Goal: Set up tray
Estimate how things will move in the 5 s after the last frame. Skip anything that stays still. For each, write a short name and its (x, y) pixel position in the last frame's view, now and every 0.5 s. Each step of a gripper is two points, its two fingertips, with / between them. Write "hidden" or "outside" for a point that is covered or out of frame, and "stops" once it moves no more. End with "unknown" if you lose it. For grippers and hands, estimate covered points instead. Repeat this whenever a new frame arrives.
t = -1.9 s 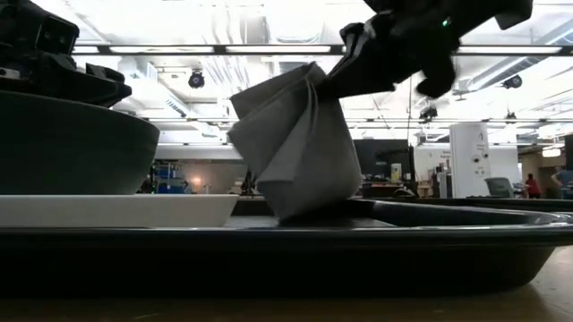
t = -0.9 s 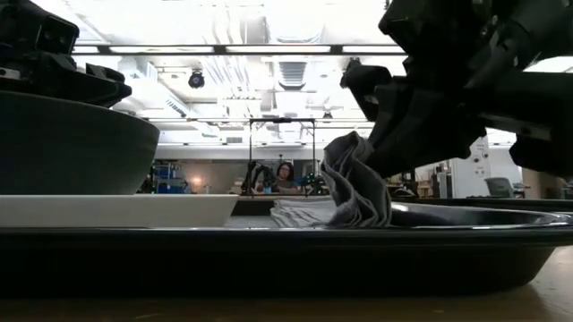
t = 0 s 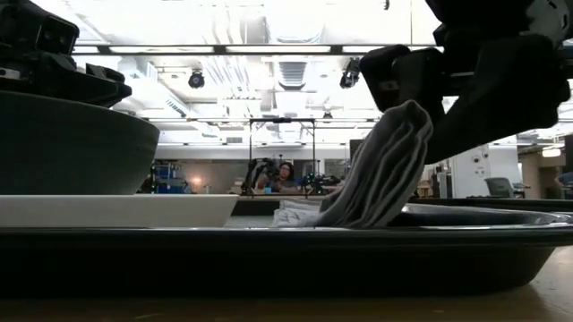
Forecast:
grey cloth napkin: (378, 177) (432, 217) (431, 217) (430, 217) (422, 217) (409, 217) (396, 218) (390, 218) stops
robot's right gripper: (415, 159)/(385, 154) (464, 148)/(405, 147) (353, 84)/(328, 99) (357, 189)/(338, 190) (321, 241)/(309, 234) (334, 229)/(320, 223) (333, 227)/(319, 222) (347, 173)/(331, 177) (391, 128)/(370, 138) (438, 148)/(414, 156) (491, 146)/(468, 155)

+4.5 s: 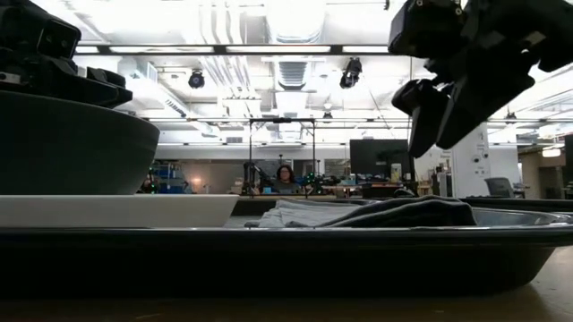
spoon with teal handle: hidden hidden hidden hidden hidden hidden hidden hidden hidden (552, 210) (530, 182)
robot's right gripper: (438, 148)/(414, 156) (491, 146)/(468, 155) (486, 124)/(464, 137) (560, 136)/(525, 153) (566, 181)/(525, 184) outside/(553, 180) outside/(541, 200) (569, 225)/(536, 220) (568, 227)/(559, 226) (551, 218)/(548, 218) (541, 211)/(540, 212)

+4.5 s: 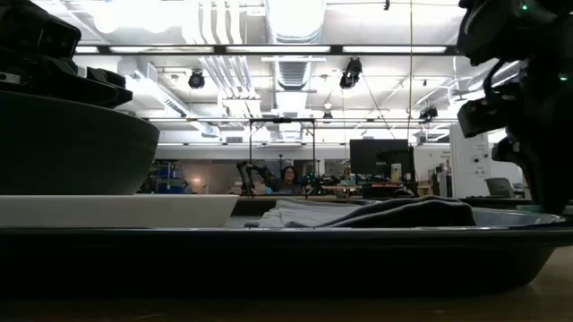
spoon with teal handle: (552, 210) (530, 182) (509, 154) (488, 126) (439, 126) (410, 150) (390, 173) (384, 204) (386, 209) (394, 201) (404, 207)
robot's right gripper: (551, 218)/(548, 218) (541, 211)/(540, 212) (484, 164)/(486, 166) (452, 138)/(455, 140) (391, 147)/(397, 149) (379, 164)/(386, 164) (368, 181)/(374, 182) (359, 214)/(365, 215) (362, 214)/(368, 216) (370, 207)/(376, 208) (369, 211)/(395, 215)

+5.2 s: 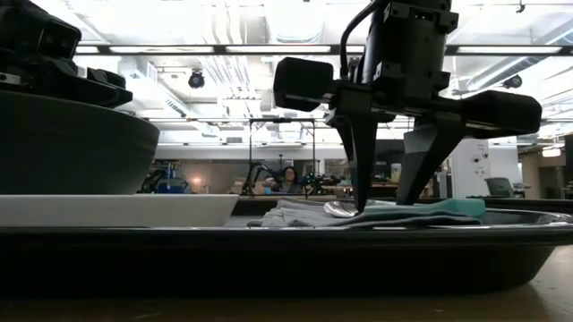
grey cloth napkin: (387, 224) (380, 225) (374, 226) (369, 227) (367, 227) (366, 227) (360, 227) stops
spoon with teal handle: (408, 209) (397, 212) (387, 214) (377, 216) (372, 216) (371, 216) (368, 215) (366, 213) (374, 206) (392, 200) (400, 205)
robot's right gripper: (363, 210)/(396, 215) (361, 208)/(386, 212) (375, 225)/(386, 227) (362, 211)/(362, 211) (350, 209)/(354, 210) (329, 214)/(362, 221) (330, 229)/(359, 235) (340, 231)/(351, 234) (335, 211)/(347, 214) (366, 207)/(379, 209) (373, 208)/(398, 212)

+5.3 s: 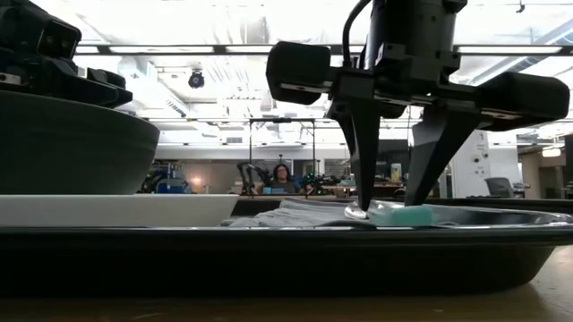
robot's right gripper: (367, 208)/(404, 213) (368, 204)/(403, 209) (363, 107)/(381, 116) (464, 120)/(468, 119) (557, 115)/(548, 123) outside outside outside outside outside outside

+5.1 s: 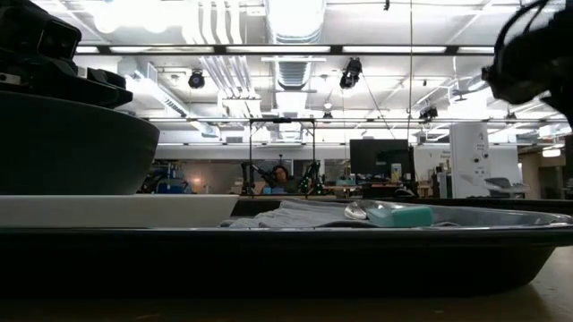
fork with grey and teal handle: (560, 183) (488, 178) (416, 173) (344, 168) (333, 180) (344, 197) (353, 211) (356, 213) (359, 215) stops
robot's right gripper: outside outside (468, 161)/(469, 161) (324, 178)/(325, 179) (321, 185)/(322, 185) (347, 205)/(348, 205) (330, 207)/(331, 207) (335, 210)/(336, 210) (334, 218)/(348, 217) (312, 205)/(348, 205) (326, 159)/(356, 158)

